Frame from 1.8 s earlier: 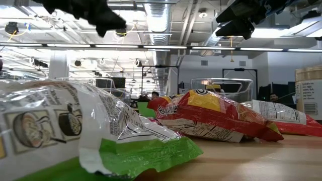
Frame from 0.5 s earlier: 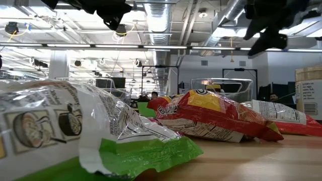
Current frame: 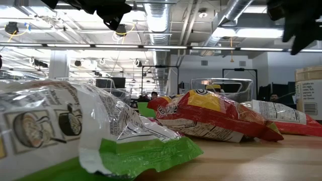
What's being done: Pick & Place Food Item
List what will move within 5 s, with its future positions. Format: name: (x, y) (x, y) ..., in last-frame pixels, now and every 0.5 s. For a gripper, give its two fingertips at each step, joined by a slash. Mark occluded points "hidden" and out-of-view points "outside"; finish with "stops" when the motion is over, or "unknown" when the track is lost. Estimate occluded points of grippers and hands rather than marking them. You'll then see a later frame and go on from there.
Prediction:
robot's right gripper: (287, 42)/(295, 54) (313, 50)/(321, 59) outside outside (321, 54)/outside (321, 57)/outside outside outside outside (320, 51)/(321, 61) (319, 51)/(321, 61)

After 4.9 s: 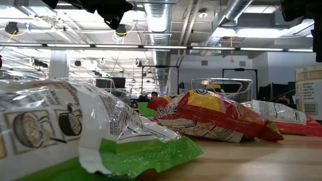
white seasoning container with tan lid: (311, 95) (311, 95) (311, 95) (311, 95) (311, 95) (311, 95) (311, 95) (311, 95) (306, 73) (299, 46) (271, 21)
robot's right gripper: (319, 51)/(321, 61) (316, 50)/(314, 63) (319, 65)/(316, 74) (319, 82)/(317, 88) (320, 93)/(318, 98) (314, 93)/(314, 98) (311, 94)/(313, 98) (310, 93)/(311, 97) (310, 93)/(311, 97) (308, 62)/(308, 72) outside/(256, 15)

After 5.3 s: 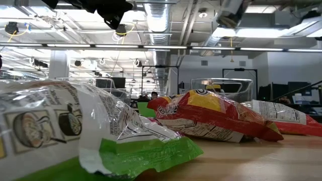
white seasoning container with tan lid: (234, 6) (235, 30) (229, 56) (226, 77) (221, 93) (220, 95) stops
robot's right gripper: outside/(234, 7) (226, 29)/(233, 36) (221, 54)/(228, 60) (217, 67)/(225, 72) (214, 94)/(221, 95) (214, 97)/(220, 98) (213, 96)/(220, 98) (216, 97)/(223, 99) (214, 97)/(223, 99) (215, 88)/(224, 92) (221, 65)/(229, 73)

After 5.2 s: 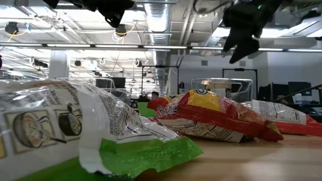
robot's left gripper: (132, 4)/outside (132, 4)/outside (132, 4)/outside outside outside outside stops
robot's right gripper: (225, 50)/(230, 62) (229, 34)/(234, 46) (227, 38)/(234, 46) (231, 43)/(236, 46) (235, 47)/(236, 49) (263, 63)/(263, 65) (282, 64)/(282, 66) (291, 88)/(290, 86) (291, 85)/(288, 83) (309, 87)/(298, 85) (292, 78)/(274, 77)

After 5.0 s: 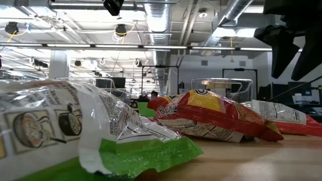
red and white ramen packet: (281, 118) (281, 118) (281, 118) (278, 117) (273, 116) (269, 114) (266, 113) (265, 113) (269, 110) (268, 114) (246, 79)
robot's right gripper: (292, 78)/(274, 77) (278, 59)/(263, 60) (289, 78)/(274, 80) (282, 97)/(270, 98) (280, 109)/(268, 109) (285, 126)/(276, 127) (285, 126)/(276, 127) (283, 126)/(278, 127) (281, 127)/(281, 127) (267, 114)/(267, 114) (255, 83)/(255, 83)

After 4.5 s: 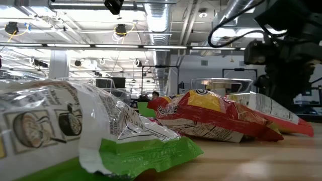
red and white ramen packet: (268, 114) (246, 79) (226, 50) (212, 43) (197, 37) (187, 31) (180, 25) (176, 25) (177, 27) (177, 29) (178, 30)
robot's left gripper: outside outside outside outside outside (155, 4)/outside (147, 17)/(146, 9) (143, 20)/(141, 13) (149, 17)/(147, 3) (160, 15)/outside (160, 15)/(161, 4)
robot's right gripper: (267, 114)/(267, 114) (255, 83)/(255, 83) (231, 33)/(231, 33) (222, 22)/(222, 22) (205, 23)/(205, 23) (198, 21)/(198, 21) (187, 14)/(187, 14) (185, 15)/(185, 15) (186, 17)/(186, 17) stops

